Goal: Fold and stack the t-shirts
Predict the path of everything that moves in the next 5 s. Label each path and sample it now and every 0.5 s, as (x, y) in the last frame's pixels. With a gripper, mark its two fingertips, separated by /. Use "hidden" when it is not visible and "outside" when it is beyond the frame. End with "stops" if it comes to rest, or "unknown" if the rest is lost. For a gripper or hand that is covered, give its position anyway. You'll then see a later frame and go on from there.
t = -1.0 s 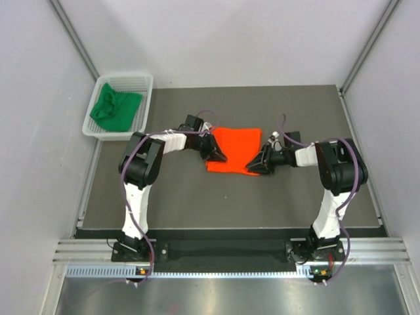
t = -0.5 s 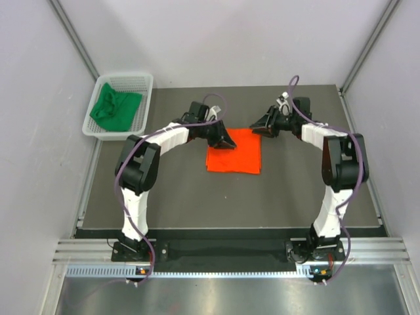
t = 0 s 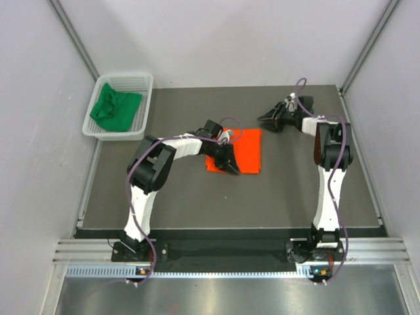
folded orange t-shirt: (234, 150) (234, 150) (234, 150) (234, 150) (228, 154) (219, 159) (204, 165) (174, 175) (145, 185) (119, 193) (116, 197)
robot's left gripper: (238, 173)/(239, 172) (203, 144)/(217, 139) (198, 135)/(210, 128) (207, 136)/(217, 130) (215, 138)/(222, 135) (213, 145)/(213, 145) (175, 162)/(175, 162) (125, 177)/(125, 177) (107, 197)/(107, 197) (99, 210)/(99, 210) (94, 220)/(96, 206)
robot's right gripper: (257, 119)/(260, 125) (270, 126)/(278, 134) (247, 157)/(261, 158) (253, 162)/(267, 162) (257, 165)/(271, 166) (257, 164)/(270, 165) (248, 170)/(260, 171) (240, 172)/(251, 173) (234, 179)/(245, 180) (232, 183)/(242, 183) (232, 182)/(243, 183)

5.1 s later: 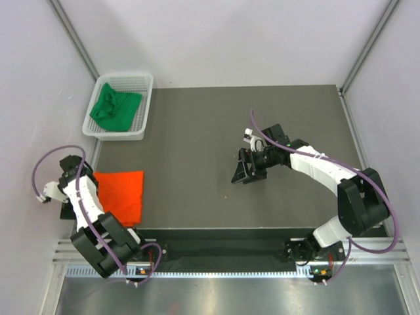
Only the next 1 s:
robot's left gripper: (90, 220)/(92, 198) (137, 164)/(152, 146) (197, 188)/(211, 179)
robot's right gripper: (232, 182)/(243, 183) (234, 181)/(245, 181) (250, 196)/(264, 202)

